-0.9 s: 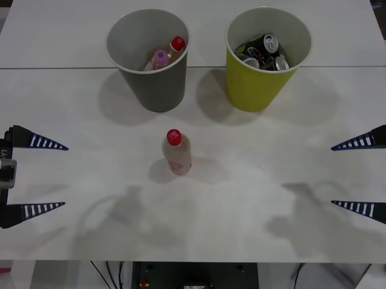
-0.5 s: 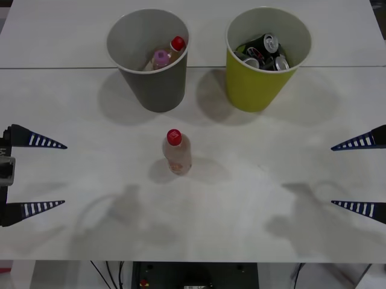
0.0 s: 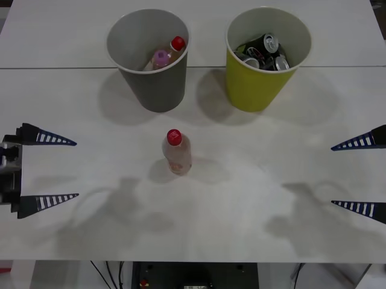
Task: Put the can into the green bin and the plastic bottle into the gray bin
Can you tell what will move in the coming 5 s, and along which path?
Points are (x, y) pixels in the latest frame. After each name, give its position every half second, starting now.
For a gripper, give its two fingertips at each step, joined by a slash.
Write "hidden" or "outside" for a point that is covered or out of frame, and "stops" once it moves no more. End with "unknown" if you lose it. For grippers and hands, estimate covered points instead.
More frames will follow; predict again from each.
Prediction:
clear plastic bottle with red cap: (177, 153) (177, 153) (177, 153) (177, 153) (177, 153) (177, 153) (178, 151) (178, 150) (173, 148) (145, 144) (99, 138)
robot's left gripper: (75, 194)/(73, 148) (101, 187)/(93, 143) (119, 185)/(111, 144) (142, 180)/(132, 141) (164, 173)/(152, 137) (184, 170)/(170, 134) (198, 165)/(184, 129) (195, 153)/(189, 138) (185, 148)/(182, 141) (160, 147)/(157, 140) (110, 142)/(109, 136)

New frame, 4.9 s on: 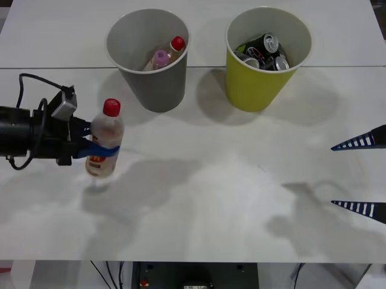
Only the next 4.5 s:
clear plastic bottle with red cap: (105, 141) (67, 113) (82, 46) (98, 32) (113, 18) (140, 20) (143, 43) stops
robot's left gripper: (117, 144)/(116, 137) (81, 120)/(78, 113) (98, 49)/(93, 42) (125, 5)/outside (134, 7)/(129, 2) (147, 10)/outside (128, 23)/outside (82, 68)/(64, 33) (60, 121)/(50, 77) (52, 165)/(52, 117)

